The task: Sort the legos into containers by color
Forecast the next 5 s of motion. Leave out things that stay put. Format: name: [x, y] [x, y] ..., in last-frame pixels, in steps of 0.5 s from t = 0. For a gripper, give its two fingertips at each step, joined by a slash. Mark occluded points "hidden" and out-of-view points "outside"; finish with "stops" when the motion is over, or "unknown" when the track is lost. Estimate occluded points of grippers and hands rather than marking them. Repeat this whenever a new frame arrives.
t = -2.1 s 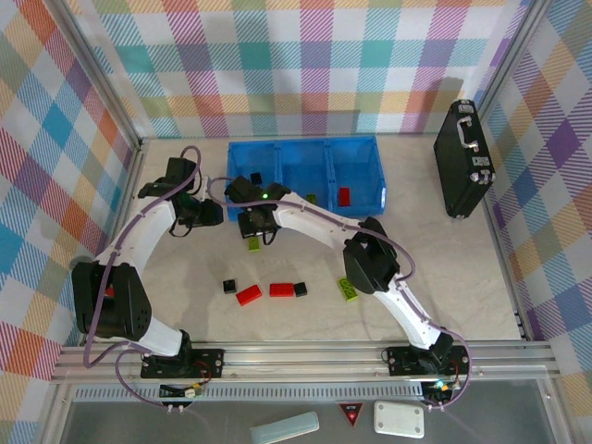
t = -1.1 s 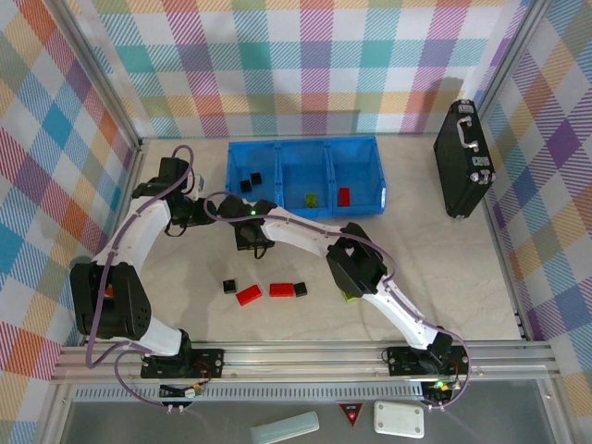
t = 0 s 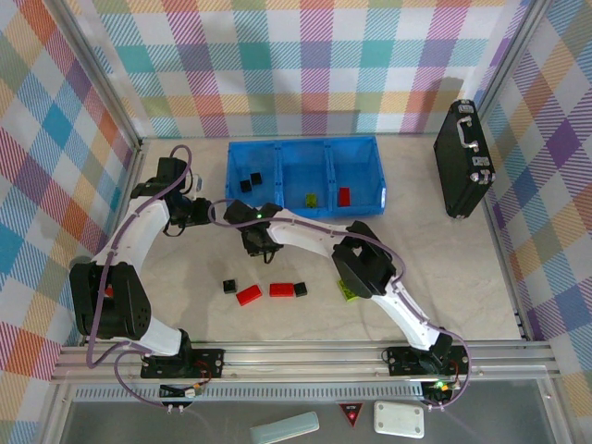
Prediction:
robot's left gripper: [196, 219]/[209, 217] [194, 219]/[207, 217] [194, 219]/[207, 217] [194, 219]/[207, 217] [194, 219]/[207, 217] [195, 219]/[208, 217] [195, 219]/[208, 217] [195, 219]/[208, 217] [197, 219]/[209, 217] [199, 221]/[211, 218] [202, 233]/[214, 231]
robot's right gripper: [258, 248]/[268, 246] [277, 249]/[287, 247] [296, 233]/[307, 231] [303, 206]/[313, 205] [293, 194]/[303, 194] [292, 203]/[302, 203] [291, 203]/[304, 203] [294, 198]/[307, 198] [309, 223]/[322, 223] [330, 253]/[343, 252] [324, 277]/[338, 274]

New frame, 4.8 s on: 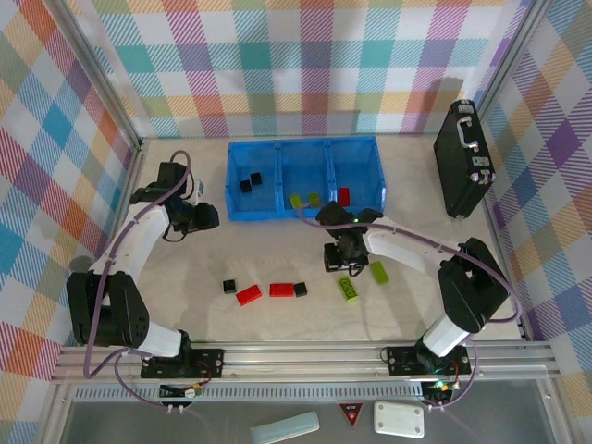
red lego brick: [281, 290] [281, 290] [281, 290] [281, 290] [281, 290] [281, 290] [279, 287] [284, 274] [310, 251] hidden [361, 191]
robot's left gripper: [202, 226]/[214, 223] [200, 240]/[213, 238] [196, 237]/[209, 235] stops
robot's right gripper: [332, 267]/[346, 266] [307, 288]/[319, 279] [299, 302]/[302, 283] [286, 299]/[285, 278] [284, 299]/[283, 283] [283, 297]/[283, 287] [281, 293]/[281, 283] [282, 280]/[286, 271] [304, 260]/[312, 254] [337, 228]/[346, 226] [353, 196]/[362, 195]

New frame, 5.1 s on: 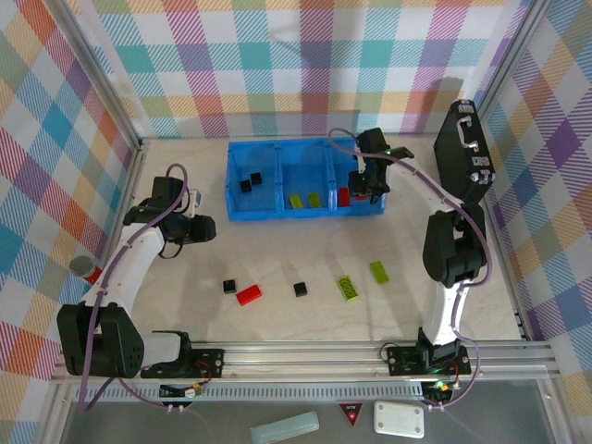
robot's left gripper: [196, 234]/[211, 232] [196, 234]/[211, 231] [196, 234]/[211, 232] [196, 234]/[211, 232] [198, 236]/[213, 233] [210, 254]/[225, 251] [220, 281]/[236, 278] [222, 291]/[237, 289] stops
robot's right gripper: [354, 192]/[364, 191] [354, 192]/[362, 192] [352, 196]/[362, 196] [351, 195]/[364, 194] [354, 195]/[368, 195] [359, 215]/[373, 215] [361, 227]/[374, 226] stops

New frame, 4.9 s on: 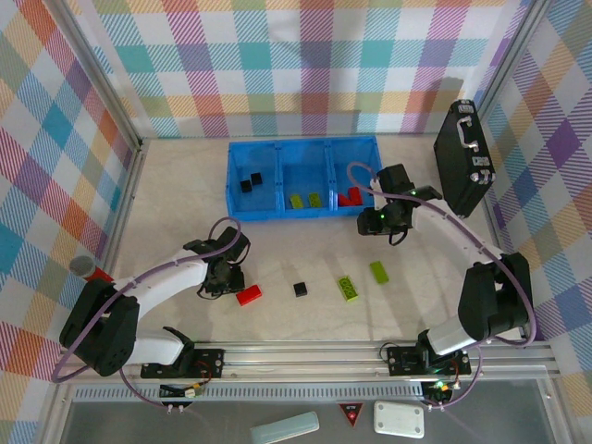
robot's left gripper: [225, 289]/[236, 287] [228, 279]/[238, 277] [233, 254]/[244, 253] [240, 219]/[251, 218] [242, 194]/[252, 193] [244, 195]/[253, 194] [243, 201]/[253, 201] [242, 200]/[254, 200] [242, 195]/[255, 195] [229, 191]/[242, 191] [207, 208]/[221, 207]
robot's right gripper: [363, 228]/[377, 228] [365, 230]/[379, 230] [369, 244]/[384, 243] [375, 253]/[390, 253] [377, 254]/[392, 254] [378, 254]/[392, 254] [378, 254]/[392, 254] [378, 254]/[393, 254] [377, 254]/[392, 254] [374, 259]/[388, 260] [371, 266]/[386, 266]

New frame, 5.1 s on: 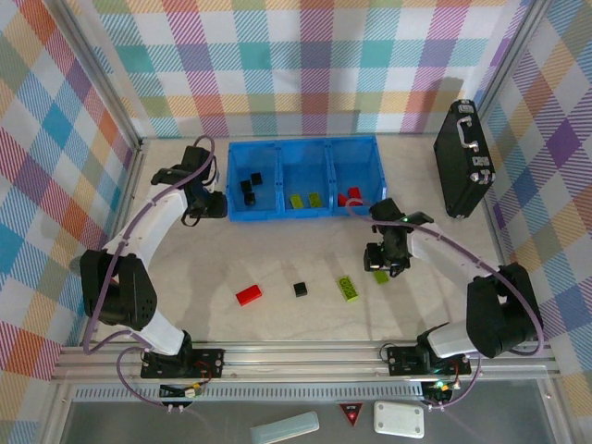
long green lego brick: [347, 289] [347, 289] [346, 289] [344, 288] [333, 272] [321, 255] [310, 226] [308, 195] [305, 187] stops
robot's right gripper: [370, 268]/[385, 268] [345, 278]/[360, 276] [338, 285]/[354, 282] [338, 286]/[350, 283] [340, 285]/[347, 284] [328, 265]/[334, 263] [308, 219]/[315, 217] [308, 186]/[314, 185] [303, 181]/[309, 180] stops

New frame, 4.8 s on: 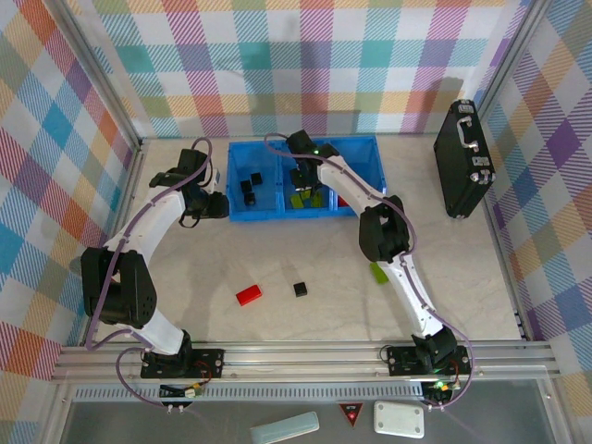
robot's left gripper: [209, 212]/[222, 211] [210, 212]/[223, 211] [214, 214]/[227, 214] [228, 232]/[243, 232] [238, 272]/[255, 273] [264, 275]/[282, 277] [286, 284]/[306, 284] [294, 291]/[310, 289] [296, 293]/[308, 291] [295, 292]/[307, 291] [289, 278]/[300, 277]
robot's right gripper: [302, 185]/[310, 183] [299, 186]/[309, 185] [299, 188]/[310, 186] [314, 216]/[325, 214] [326, 245]/[338, 242] [338, 260]/[351, 258] [365, 251]/[379, 252] stops

